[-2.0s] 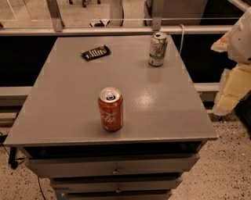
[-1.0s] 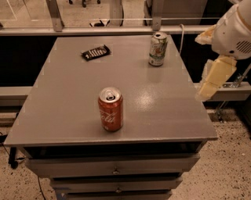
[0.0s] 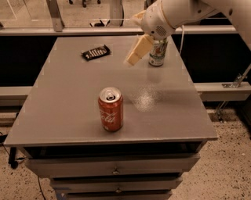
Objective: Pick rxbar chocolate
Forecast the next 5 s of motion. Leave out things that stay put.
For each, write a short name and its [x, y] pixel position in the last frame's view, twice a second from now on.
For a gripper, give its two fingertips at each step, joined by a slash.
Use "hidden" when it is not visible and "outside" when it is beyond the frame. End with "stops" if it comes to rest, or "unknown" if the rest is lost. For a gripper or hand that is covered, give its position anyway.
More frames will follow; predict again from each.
black chocolate RXBAR: [96, 53] [96, 53] [96, 53] [96, 53] [96, 53] [96, 53] [96, 53] [95, 53] [93, 54] [90, 53] [89, 52]
robot gripper: [127, 64]/[131, 18] [123, 63]/[129, 19] [102, 58]/[114, 20] [83, 55]/[98, 22] [78, 59]/[93, 26] [83, 64]/[98, 33] [91, 67]/[105, 38] [95, 64]/[106, 41] [100, 56]/[102, 50] [98, 50]/[99, 47] [94, 45]/[94, 43]

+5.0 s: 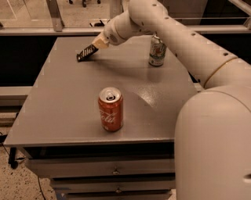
black chocolate RXBAR: [89, 52] [89, 55] [89, 55] [89, 55] [89, 55] [89, 55] [89, 55] [89, 55] [89, 55] [85, 57] [82, 57]
robot gripper: [94, 45]/[94, 43] [91, 34]/[91, 31] [86, 27]/[86, 24] [85, 35]/[86, 30] [82, 48]/[89, 34] [79, 61]/[93, 32] [78, 65]/[93, 36] [78, 69]/[93, 40] [79, 71]/[94, 45] [81, 67]/[91, 50] [84, 58]/[87, 52]

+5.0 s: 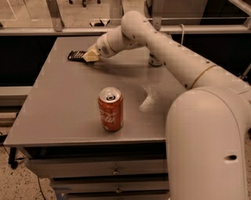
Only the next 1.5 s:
black chocolate RXBAR: [82, 57] [80, 48] [80, 40] [84, 33]
robot gripper: [84, 58]/[87, 52] [83, 49]/[86, 42] [84, 41]/[87, 34] [89, 36]/[92, 27]

